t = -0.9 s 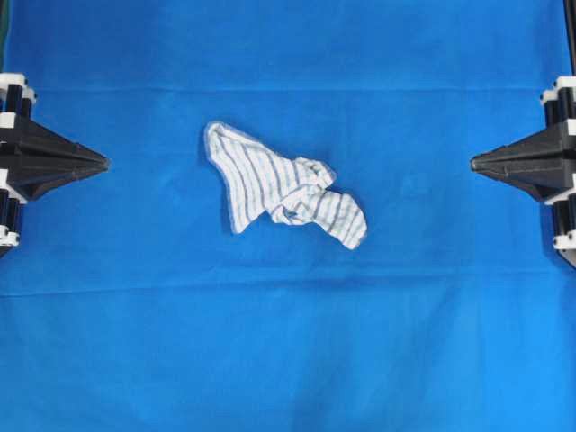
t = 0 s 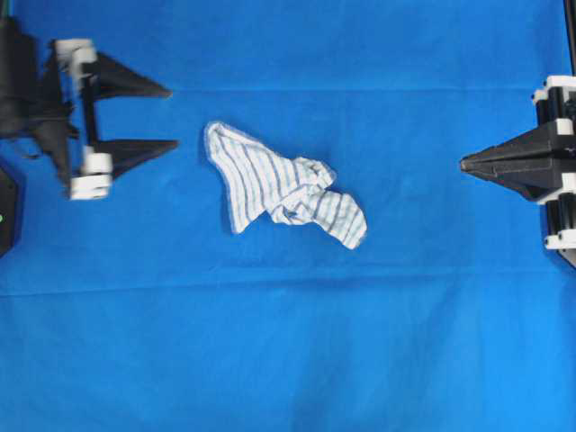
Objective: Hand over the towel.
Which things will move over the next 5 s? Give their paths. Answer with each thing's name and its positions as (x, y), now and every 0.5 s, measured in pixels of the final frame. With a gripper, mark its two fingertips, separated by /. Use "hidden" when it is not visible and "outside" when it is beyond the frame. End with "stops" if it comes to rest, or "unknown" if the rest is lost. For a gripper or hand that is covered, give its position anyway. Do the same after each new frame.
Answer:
blue-striped white towel: (281, 186) (281, 186) (286, 189) (288, 165) (256, 165) (248, 166) (238, 167) (229, 170) (224, 172) (221, 175) (325, 168)
left gripper: (171, 93)/(177, 144) (239, 137)/(248, 176) (253, 169)/(259, 186) (254, 143)/(257, 159) (210, 137)/(215, 159) (198, 138)/(204, 161) (199, 141)/(206, 163) (199, 144)/(205, 168) (199, 148)/(204, 173) (209, 132)/(206, 197) (140, 115)/(134, 187)
right gripper: (461, 162)/(461, 167) (456, 165)/(456, 170) (455, 165)/(455, 171) (455, 166)/(455, 171) (453, 164)/(453, 170) (424, 157)/(425, 182) (305, 142)/(298, 192) (253, 145)/(248, 179) (232, 155)/(232, 165) (237, 157)/(237, 166) (348, 150)/(348, 158)

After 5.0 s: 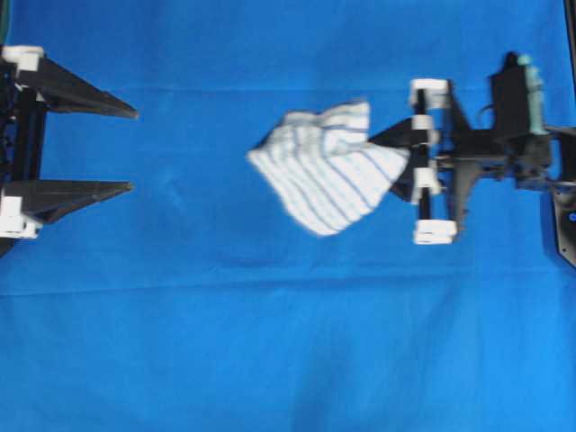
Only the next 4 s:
blue-striped white towel: (328, 167) (335, 161) (295, 172) (294, 176) (293, 178) (291, 181) stops
left gripper: (138, 114)/(132, 186) (134, 112)/(130, 185) (135, 116)/(131, 187) (136, 117)/(132, 187) (136, 118)/(133, 187) (136, 119)/(133, 188) (137, 122)/(133, 189) (119, 117)/(114, 187) (55, 118)/(49, 186)
right gripper: (351, 150)/(351, 158) (355, 144)/(355, 151) (314, 161)/(313, 168) (314, 165)/(312, 172) (321, 155)/(316, 175) (359, 120)/(351, 164) (411, 96)/(406, 146) (436, 92)/(433, 144) (505, 106)/(502, 157)

